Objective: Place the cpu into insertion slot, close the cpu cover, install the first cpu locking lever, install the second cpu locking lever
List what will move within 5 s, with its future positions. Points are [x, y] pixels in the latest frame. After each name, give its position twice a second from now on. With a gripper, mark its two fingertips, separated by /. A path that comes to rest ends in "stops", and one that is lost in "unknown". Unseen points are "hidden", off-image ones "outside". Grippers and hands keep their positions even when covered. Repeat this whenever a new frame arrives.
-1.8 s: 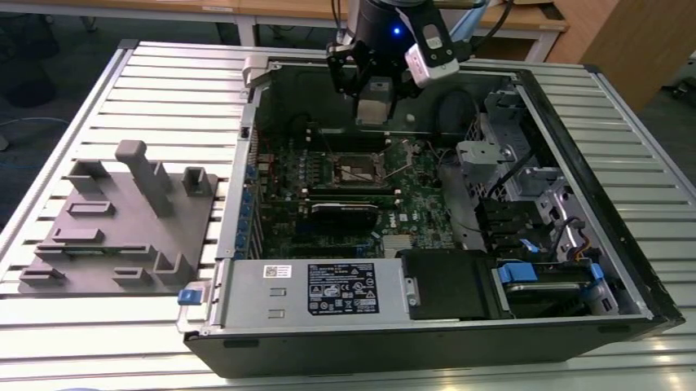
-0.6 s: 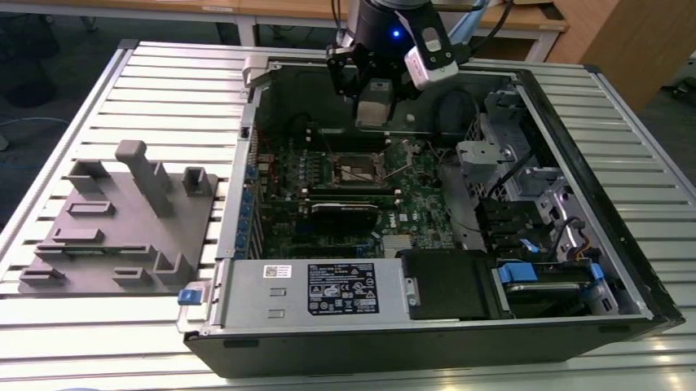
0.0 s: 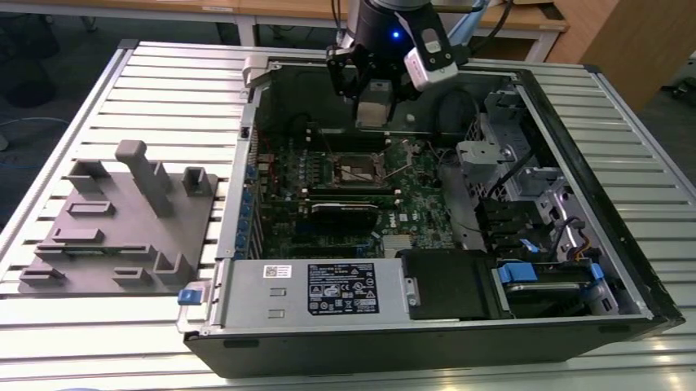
silver square CPU: [372, 114] [371, 116] [371, 117] [371, 118] [370, 121] [370, 124] [370, 125] stops
gripper: [386, 119]/[355, 117] [385, 120]/[355, 119] [385, 121]/[355, 119] [385, 122]/[355, 121] [384, 125]/[355, 123] [384, 128]/[354, 126] [383, 129]/[354, 128] [383, 130]/[354, 129] stops

